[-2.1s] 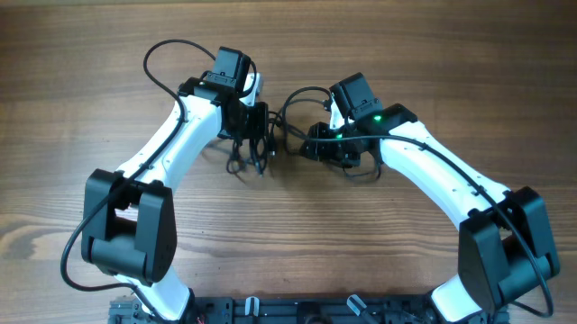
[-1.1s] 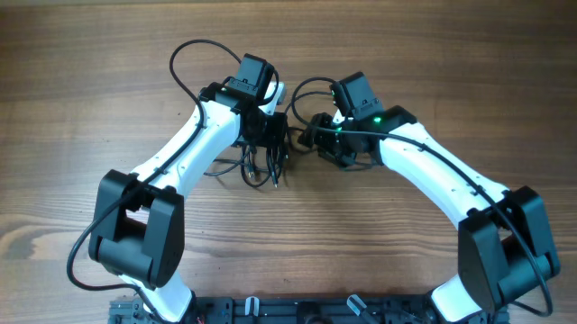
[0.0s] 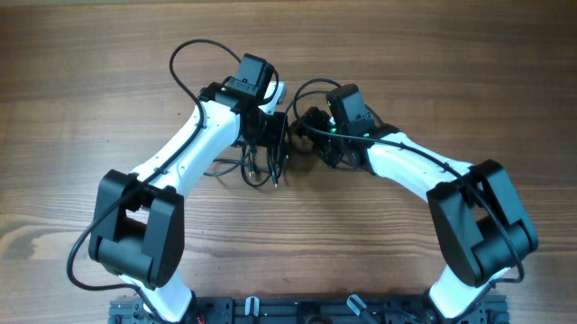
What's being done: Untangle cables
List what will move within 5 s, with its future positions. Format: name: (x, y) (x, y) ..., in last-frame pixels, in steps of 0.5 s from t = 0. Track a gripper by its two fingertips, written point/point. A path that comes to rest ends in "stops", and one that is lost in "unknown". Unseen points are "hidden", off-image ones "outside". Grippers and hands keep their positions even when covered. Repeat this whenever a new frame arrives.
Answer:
thick black cable: (305, 140) (308, 139) (313, 137) (318, 134) (316, 136) (313, 139) (305, 136) (301, 128) (324, 127) (346, 131) (343, 137)
thin black cable: (262, 157) (266, 160) (269, 165) (272, 171) (272, 174) (272, 176) (265, 171) (254, 161) (260, 158) (274, 147) (270, 150)
thin black cable: (252, 158) (254, 163) (256, 168) (261, 174) (263, 175) (264, 176) (253, 167) (234, 154) (235, 157) (242, 158) (235, 159)
robot's left gripper: (278, 138)/(278, 138) (280, 139)/(281, 139) (291, 149)/(291, 149) (282, 154)/(296, 157) (274, 150)/(299, 156) (275, 144)/(289, 146) (267, 144)/(268, 144) (213, 136)/(213, 135) (215, 155)/(217, 154) (197, 153)/(197, 153) (192, 154)/(192, 154)
robot's right gripper: (292, 127)/(313, 147) (290, 118)/(307, 135) (298, 124)/(307, 133) (304, 131)/(304, 131) (310, 135)/(310, 135) (311, 140)/(312, 140) (313, 140)/(313, 141) (331, 118)/(331, 118) (392, 111)/(392, 111) (440, 111)/(441, 112) (432, 115)/(432, 115)

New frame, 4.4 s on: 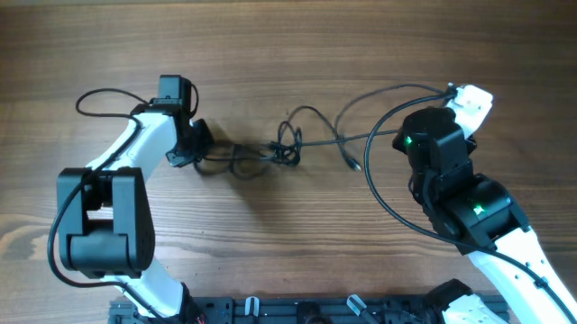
thick black cable: (347, 129) (344, 136) (341, 143) (341, 144) (341, 144) (341, 144) (341, 144) (343, 142) (341, 135) (333, 133) (367, 148)
thin black cable: (275, 147) (271, 149) (267, 152) (266, 152) (266, 150) (266, 150) (266, 150) (263, 149) (234, 147) (202, 141) (197, 140)
thin black cable: (243, 157) (237, 159) (230, 160) (227, 159) (225, 153) (225, 153) (225, 153) (225, 153) (197, 162) (166, 164) (156, 163)
robot's left gripper: (200, 153)/(201, 152) (195, 154)/(195, 154) (178, 158)/(199, 145) (162, 150)/(197, 128) (162, 146)/(198, 122) (222, 129)/(250, 116) (274, 141)/(298, 137) (267, 142)/(268, 142) (200, 143)/(200, 143) (152, 150)/(153, 150) (149, 150)/(150, 150)
robot's right gripper: (432, 110)/(433, 111) (447, 113)/(447, 113) (379, 130)/(380, 130) (372, 133)/(372, 134) (371, 134)/(371, 134) (370, 134)/(370, 134) (369, 134)/(370, 134) (369, 134)/(370, 134) (367, 134)/(368, 135) (376, 132)/(377, 132) (447, 127)/(447, 128)

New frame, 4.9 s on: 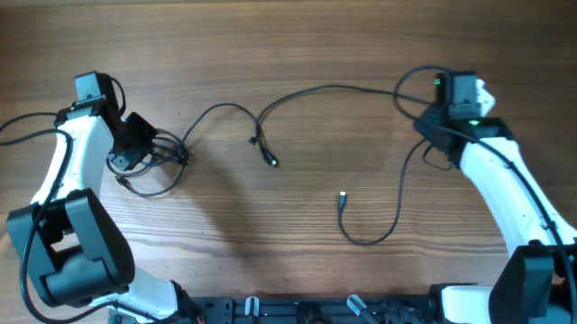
thick black cable: (365, 148) (376, 148) (387, 148) (392, 148) (394, 148) (397, 148) (397, 148) (397, 148) (397, 148) (396, 148) (392, 146)
thin black cable: (197, 140) (200, 140) (203, 139) (206, 137) (210, 135) stops
thin black cable: (155, 163) (159, 161) (163, 159) (168, 156) (173, 154) stops
robot's left gripper: (149, 150)/(150, 150) (154, 148)/(155, 147) (162, 150)/(163, 149) (168, 147)/(168, 147) (176, 140)/(177, 140) stops
robot's right gripper: (439, 127)/(439, 127) (484, 135)/(484, 136) (485, 123)/(495, 144) (440, 118)/(469, 147) (431, 77)/(471, 97) (358, 75)/(398, 85) (290, 115)/(321, 121) (257, 119)/(279, 118) (267, 104)/(285, 107) (270, 108)/(285, 115) (268, 110)/(273, 112)

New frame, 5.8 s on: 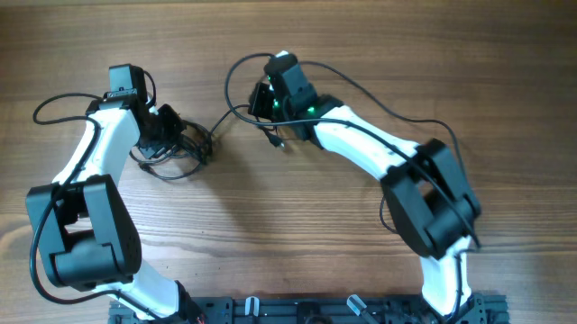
thick black cable: (380, 137) (375, 139) (380, 144) (388, 149) (389, 150) (389, 150) (389, 150) (392, 150) (403, 148) (423, 141) (477, 142)
robot's right gripper: (249, 98)/(250, 98) (257, 66)/(257, 66) (343, 113)/(344, 114) (403, 124)/(406, 124) (381, 120)/(402, 125) (371, 118)/(398, 122) (364, 136)/(387, 120) (363, 146)/(377, 123) (368, 130)/(368, 130) (404, 103)/(405, 103) (501, 109)/(501, 109)

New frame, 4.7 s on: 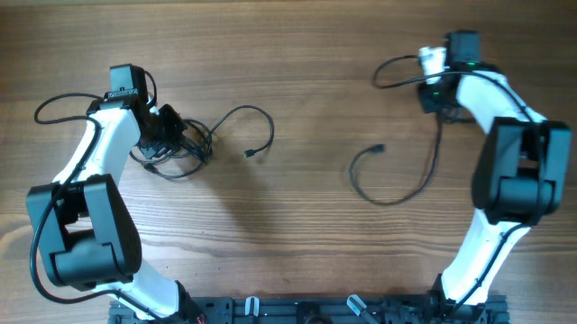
thick black cable: (435, 135) (505, 147) (512, 148) (516, 148) (516, 148) (521, 150) (534, 153) (547, 156) stops
robot's right gripper: (439, 98)/(439, 98) (538, 128)/(539, 128) (535, 127)/(561, 145) (505, 83)/(542, 102) (417, 103)/(437, 111) (426, 113)/(437, 120) (463, 102)/(464, 102) (540, 113)/(543, 116) (527, 114)/(560, 142) (572, 133)/outside outside

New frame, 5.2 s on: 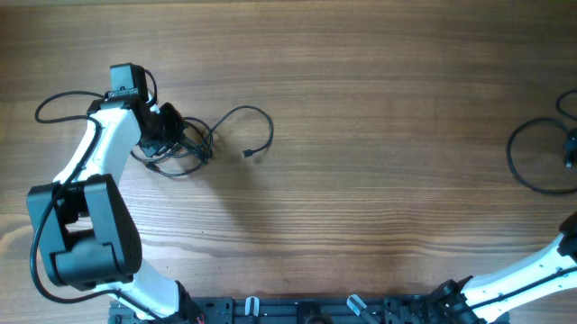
thick black cable: (550, 157) (550, 151) (530, 121) (496, 83) (485, 72) stops
robot's left gripper: (179, 138)/(183, 135) (179, 137)/(182, 135) (179, 138)/(182, 135) (179, 138)/(182, 135) (178, 138)/(183, 134) (170, 142)/(189, 127) (171, 144)/(198, 122) (157, 141)/(189, 115) (137, 161)/(165, 132) (158, 152)/(172, 136) (184, 147)/(188, 143)
robot's right gripper: (575, 133)/outside (563, 141)/outside (557, 118)/(558, 118) (454, 48)/(455, 48) (472, 50)/(509, 59) (472, 42)/(510, 60) (387, 91)/(416, 110) (300, 113)/(332, 119) (252, 135)/(290, 133) (232, 163)/(270, 156) (236, 160)/(271, 153)

